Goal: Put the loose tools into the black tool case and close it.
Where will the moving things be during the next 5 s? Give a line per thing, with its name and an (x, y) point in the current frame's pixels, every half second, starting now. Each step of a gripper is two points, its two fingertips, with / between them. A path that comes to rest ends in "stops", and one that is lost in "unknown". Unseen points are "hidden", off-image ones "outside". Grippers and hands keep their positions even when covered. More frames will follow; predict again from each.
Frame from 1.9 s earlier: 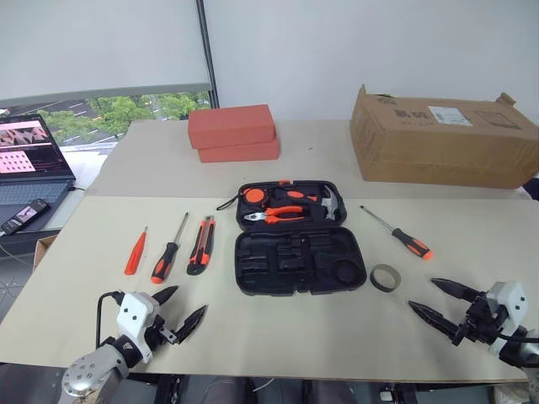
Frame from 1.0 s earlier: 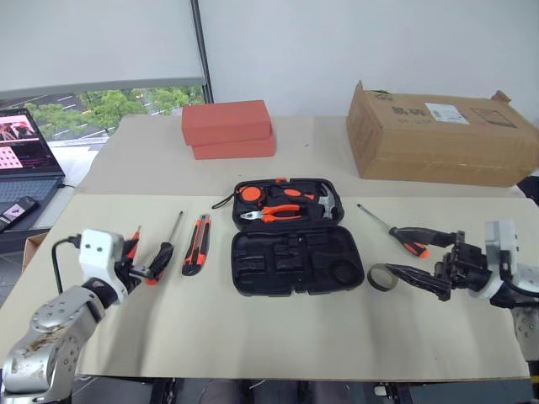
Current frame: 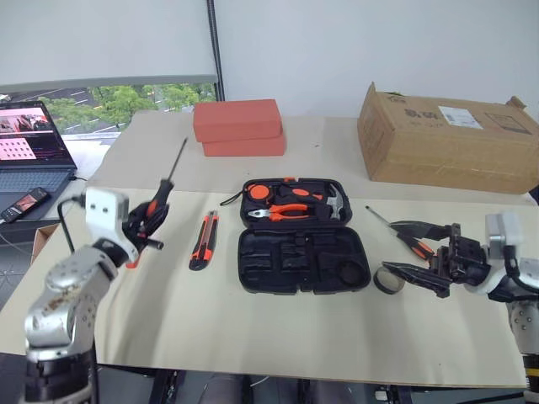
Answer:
black tool case: (302, 238) (302, 238) (299, 238) (297, 237) (296, 237) (295, 237) (296, 239) (293, 238) (292, 237) (286, 237) (292, 237)
black and orange screwdriver: (162, 195) (275, 221) (273, 230) (273, 233) (274, 235) (275, 237) (276, 238) (274, 238) (273, 238) (266, 237) (273, 238)
black and orange screwdriver: (407, 237) (408, 238) (405, 237) (403, 236) (401, 235) (399, 234) (400, 236) (397, 234) (397, 234) (376, 201) (309, 226)
orange voltage tester pen: (137, 247) (137, 247) (135, 247) (133, 248) (131, 249) (130, 250) (134, 251) hidden (125, 253) (120, 256) hidden
orange and black utility knife: (204, 242) (202, 242) (200, 242) (200, 242) hidden hidden hidden (194, 244) (194, 244) (188, 246) (194, 244)
black tape roll: (389, 279) (389, 279) (386, 278) (384, 277) (383, 276) (382, 275) (383, 276) (380, 275) (379, 274) (372, 271) (379, 274)
left gripper: (152, 202)/(168, 205) (264, 218)/(268, 227) (261, 225)/(262, 236) (263, 227)/(263, 238) (275, 228)/(275, 237) (286, 230)/(286, 236) (291, 232)/(291, 238) (271, 204)/(268, 236) (253, 206)/(256, 247) (230, 223)/(238, 264) (193, 237)/(207, 278)
right gripper: (388, 225)/(382, 263) (402, 229)/(389, 265) (414, 234)/(397, 268) (422, 236)/(403, 270) (426, 237)/(407, 271) (430, 238)/(412, 271) (441, 245)/(422, 277) (425, 230)/(403, 247) (404, 234)/(391, 242) (386, 199)/(377, 210) (319, 217)/(318, 232)

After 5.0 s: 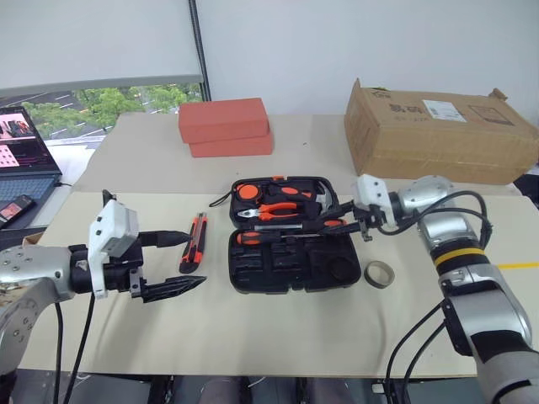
black and orange screwdriver: (309, 226) (313, 238) (307, 244) (310, 244) (310, 244) stops
orange voltage tester pen: hidden hidden hidden hidden (123, 252) (123, 252) (128, 230) (157, 188) (211, 218) (266, 248) (267, 250)
left gripper: (193, 237)/(207, 278) (190, 237)/(205, 278) (192, 234)/(207, 275) (193, 235)/(207, 275) (139, 228)/(169, 248) (113, 250)/(144, 250) (118, 234)/(140, 233) (155, 186)/(163, 194) (206, 214)/(211, 224) (257, 242)/(259, 255) (258, 244)/(260, 257)
right gripper: (319, 217)/(318, 232) (324, 226)/(323, 245) (314, 194)/(311, 218) (306, 229)/(304, 237) (308, 209)/(307, 225) (309, 193)/(308, 225) (310, 188)/(309, 225) (313, 184)/(313, 221) (339, 198)/(334, 234) (364, 211)/(355, 247) (364, 211)/(355, 247)

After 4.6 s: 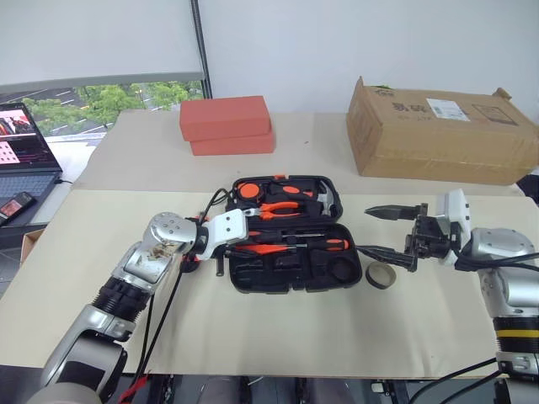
left gripper: (256, 242)/(259, 255) (258, 244)/(260, 257) (260, 247)/(262, 259) (266, 248)/(267, 258) (273, 249)/(273, 256) (272, 248)/(273, 253) (243, 237)/(255, 245) (213, 227)/(237, 237) (195, 227)/(222, 236) (191, 243)/(213, 245) (184, 242)/(201, 242)
right gripper: (365, 211)/(355, 247) (364, 210)/(355, 247) (364, 210)/(355, 246) (363, 210)/(355, 246) (363, 210)/(354, 246) (361, 208)/(353, 245) (355, 202)/(348, 239) (350, 196)/(343, 233) (346, 194)/(340, 231) (347, 196)/(342, 233) (347, 199)/(342, 235)

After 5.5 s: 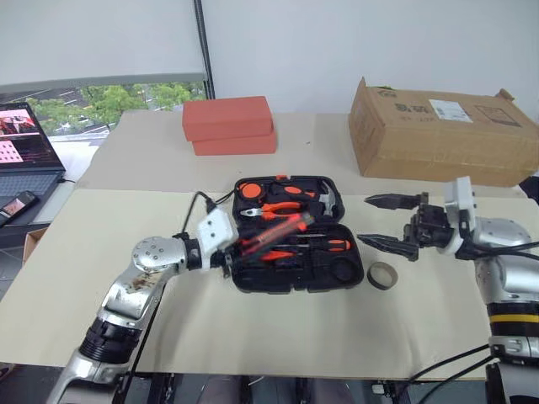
orange and black utility knife: (271, 237) (286, 269) (287, 268) (289, 271) (290, 270) (286, 271) (283, 273) stops
left gripper: (257, 237)/(262, 251) (275, 261)/(276, 283) (277, 259)/(278, 280) (280, 260)/(281, 282) (307, 234)/(308, 256) (307, 258)/(306, 263) (303, 257)/(302, 262) (300, 254)/(299, 260) (292, 264)/(291, 269) (291, 262)/(289, 271) (288, 238)/(284, 266)
right gripper: (364, 199)/(356, 236) (378, 232)/(375, 273) (380, 232)/(377, 272) (380, 231)/(376, 272) (380, 228)/(376, 269) (380, 227)/(376, 268) (379, 225)/(374, 265) (378, 222)/(372, 263) (378, 222)/(372, 263) (381, 233)/(374, 270) (383, 260)/(378, 290)

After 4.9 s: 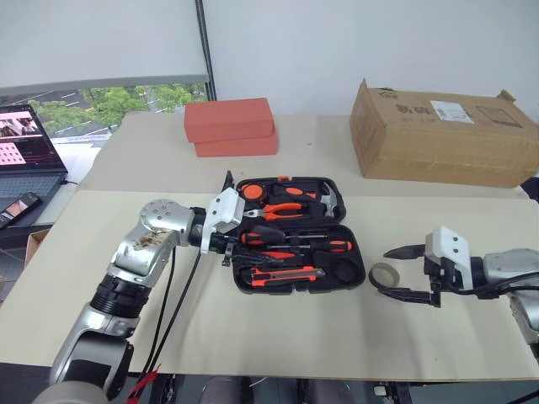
black tape roll: (384, 277) (395, 276) (387, 269) (369, 260) (349, 266) (346, 270) (345, 271) (341, 269) stops
left gripper: (288, 238)/(285, 263) (288, 238)/(281, 282) (281, 238)/(276, 285) (272, 238)/(269, 285) (268, 238)/(267, 284) (250, 228)/(256, 267) (234, 217)/(243, 248) (235, 214)/(245, 245) (231, 207)/(243, 232) (220, 201)/(237, 217) (219, 198)/(234, 209)
right gripper: (383, 255)/(377, 290) (384, 278)/(381, 290) (375, 275)/(374, 283) (359, 264)/(361, 276) (347, 256)/(355, 288) (346, 218)/(338, 248) (339, 209)/(330, 234) (336, 219)/(331, 249) (345, 208)/(329, 223) (333, 201)/(324, 207) (327, 199)/(324, 203)

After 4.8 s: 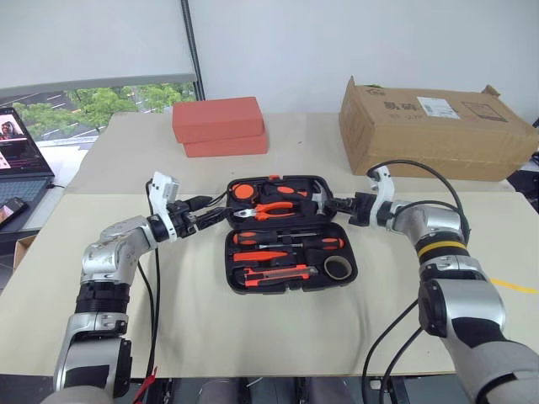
black tool case: (288, 237) (288, 237) (283, 237) (276, 242) (273, 245) (272, 244) (272, 246) (272, 247) (272, 241) (276, 218) (279, 206)
black and orange screwdriver: (269, 237) (269, 237) (265, 239) (261, 243) (259, 244) (257, 245) (257, 246) (257, 247) (258, 245) (261, 230) (262, 222)
black and orange screwdriver: (307, 244) (307, 244) (303, 249) (297, 258) (294, 260) (293, 261) (294, 261) (294, 261) (295, 257) (297, 239) (298, 231)
orange voltage tester pen: (261, 256) (261, 256) (255, 257) (247, 260) (244, 261) (243, 262) (243, 264) (243, 265) (244, 262) (250, 247) (253, 240)
orange and black utility knife: (275, 275) (275, 275) (267, 277) (256, 282) (252, 284) (251, 284) (252, 286) (253, 287) (255, 282) (262, 267) (265, 260)
black tape roll: (338, 268) (338, 268) (330, 275) (320, 289) (316, 292) (315, 292) (317, 292) (318, 292) (320, 285) (324, 264) (326, 255)
left gripper: (213, 198)/(232, 210) (229, 199)/(237, 206) (236, 197)/(238, 202) (236, 195)/(238, 201) (235, 197)/(237, 203) (231, 197)/(233, 203) (223, 198)/(225, 202) (222, 201)/(224, 205) (223, 202)/(225, 206) (219, 188)/(221, 193) (217, 181)/(220, 186)
right gripper: (326, 200)/(323, 205) (328, 198)/(325, 202) (333, 195)/(331, 199) (339, 201)/(338, 204) (334, 211)/(333, 215) (332, 216)/(331, 220) (333, 216)/(332, 221) (333, 216)/(332, 221) (333, 213)/(332, 217) (334, 190)/(332, 195) (338, 180)/(336, 185)

